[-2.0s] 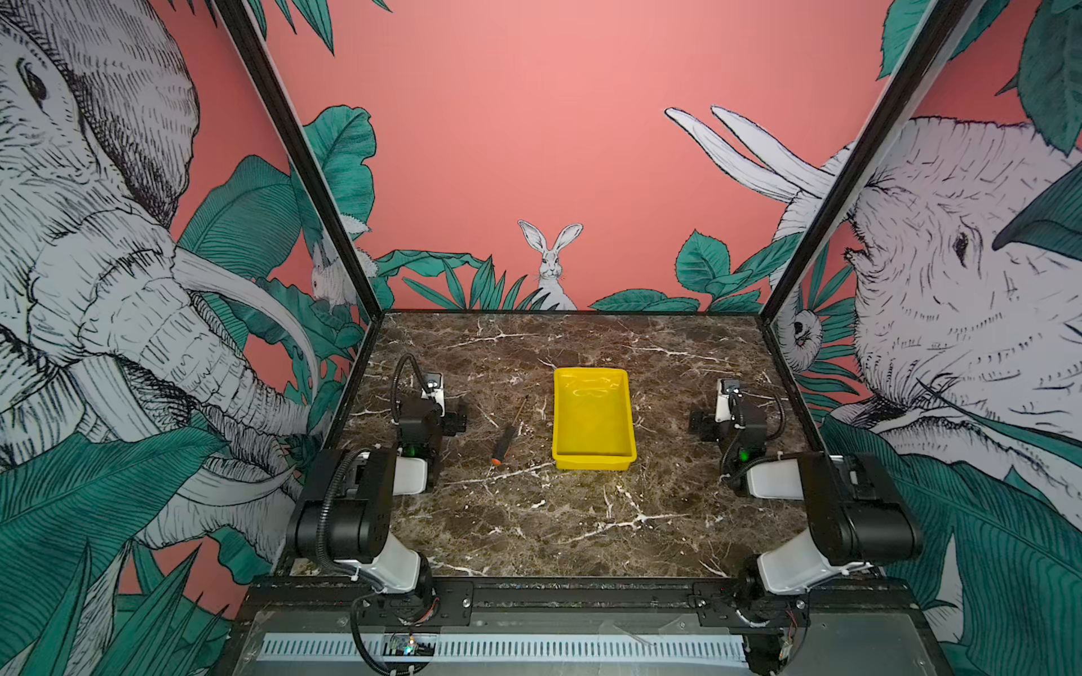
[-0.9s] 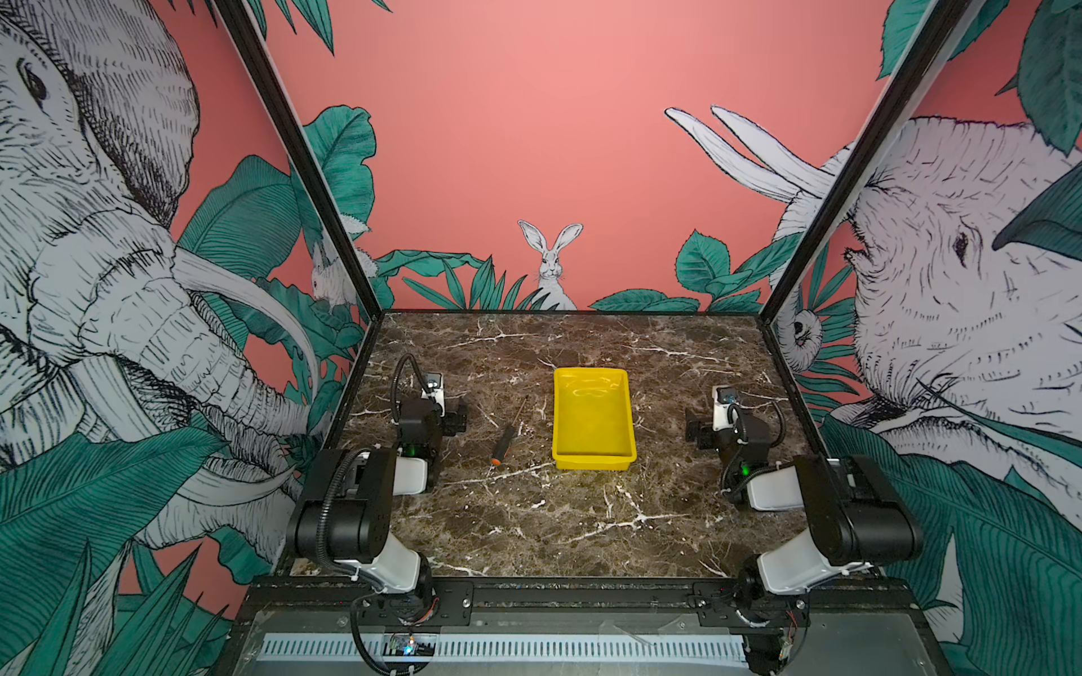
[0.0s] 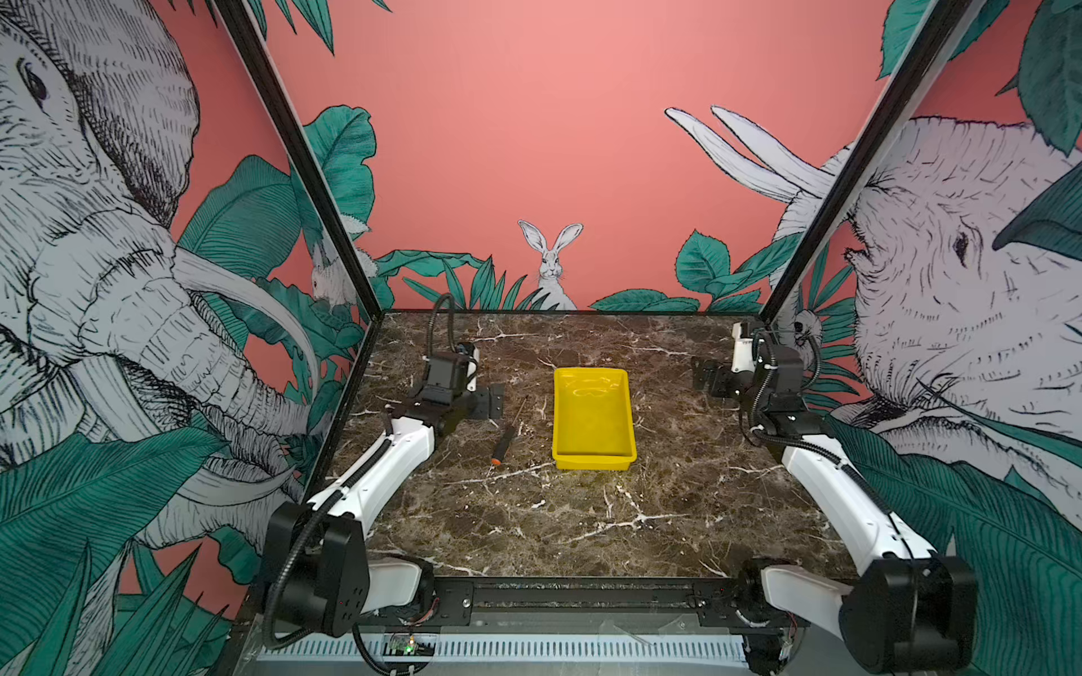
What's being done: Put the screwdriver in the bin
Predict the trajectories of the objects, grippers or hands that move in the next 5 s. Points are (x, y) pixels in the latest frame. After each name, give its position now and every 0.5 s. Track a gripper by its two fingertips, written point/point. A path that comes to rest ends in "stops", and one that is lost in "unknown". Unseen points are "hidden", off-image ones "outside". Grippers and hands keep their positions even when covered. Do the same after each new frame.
black and orange screwdriver: (507, 436) (507, 436) (507, 436) (507, 436) (506, 435) (504, 433) (526, 424) (553, 413) (581, 403) (589, 411) (589, 422)
left gripper: (499, 387)/(497, 406) (511, 424)/(504, 446) (511, 427)/(503, 449) (511, 431)/(503, 453) (511, 433)/(503, 453) (508, 436)/(501, 449) (530, 428)/(523, 440) (559, 418)/(552, 430) (588, 408)/(581, 419) (595, 415)/(588, 427) (592, 426)/(586, 437)
right gripper: (697, 362)/(697, 382) (678, 387)/(678, 407) stops

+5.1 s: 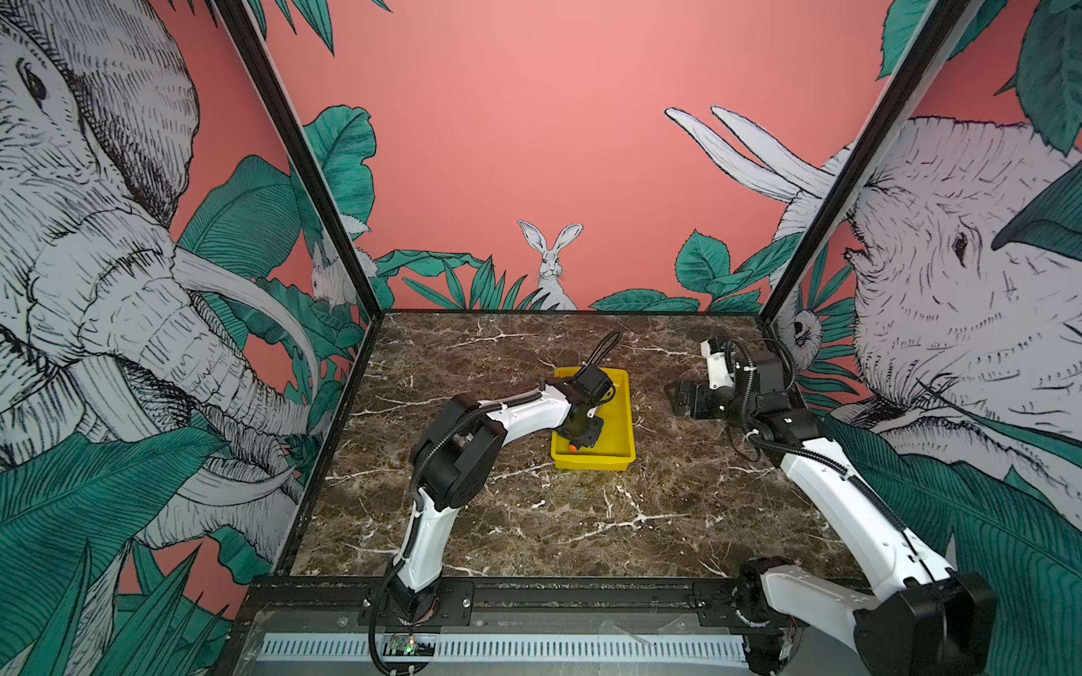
left gripper: (592, 428)/(585, 439) (600, 422)/(590, 443) (562, 407)/(554, 428) (524, 392)/(519, 413) (491, 381)/(488, 401) (476, 386)/(474, 406) (461, 392)/(460, 411) (458, 392)/(456, 411) (463, 402)/(463, 416) stops
right gripper: (675, 385)/(675, 406) (680, 387)/(680, 407) (687, 384)/(687, 404) (694, 381)/(694, 401) (701, 382)/(701, 402) (704, 397)/(704, 415) (707, 411)/(707, 429) (695, 417)/(693, 434) stops

